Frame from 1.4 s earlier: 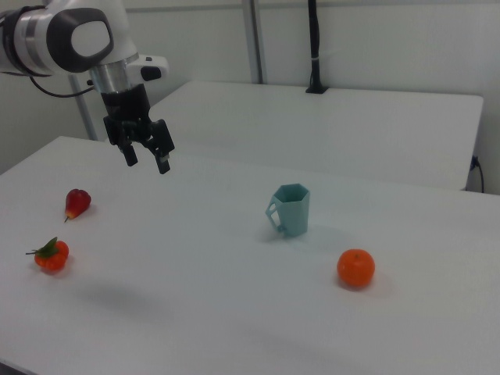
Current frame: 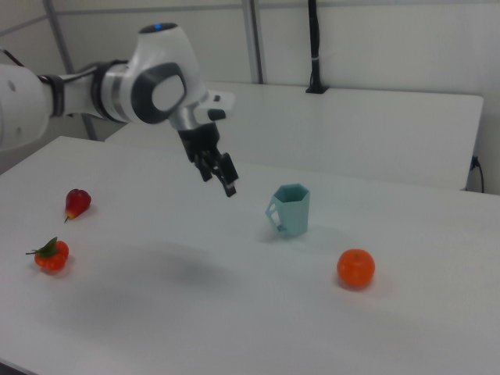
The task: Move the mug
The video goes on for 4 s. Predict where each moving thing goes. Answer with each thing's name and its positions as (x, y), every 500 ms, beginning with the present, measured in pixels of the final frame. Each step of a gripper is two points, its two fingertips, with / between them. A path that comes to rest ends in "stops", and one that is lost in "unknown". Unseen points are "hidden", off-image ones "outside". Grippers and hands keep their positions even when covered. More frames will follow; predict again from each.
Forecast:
teal hexagonal mug: (290, 210) (290, 210) (290, 210) (290, 209) (270, 202) (229, 200) (197, 222) (174, 239) (174, 239)
gripper: (233, 195)/(212, 181) (272, 217)/(252, 200) (282, 228)/(264, 212) (278, 224)/(273, 219) (275, 218)/(269, 214) (203, 210)/(197, 207) (168, 246)/(161, 243) (169, 245)/(146, 238) (159, 184)/(132, 179)

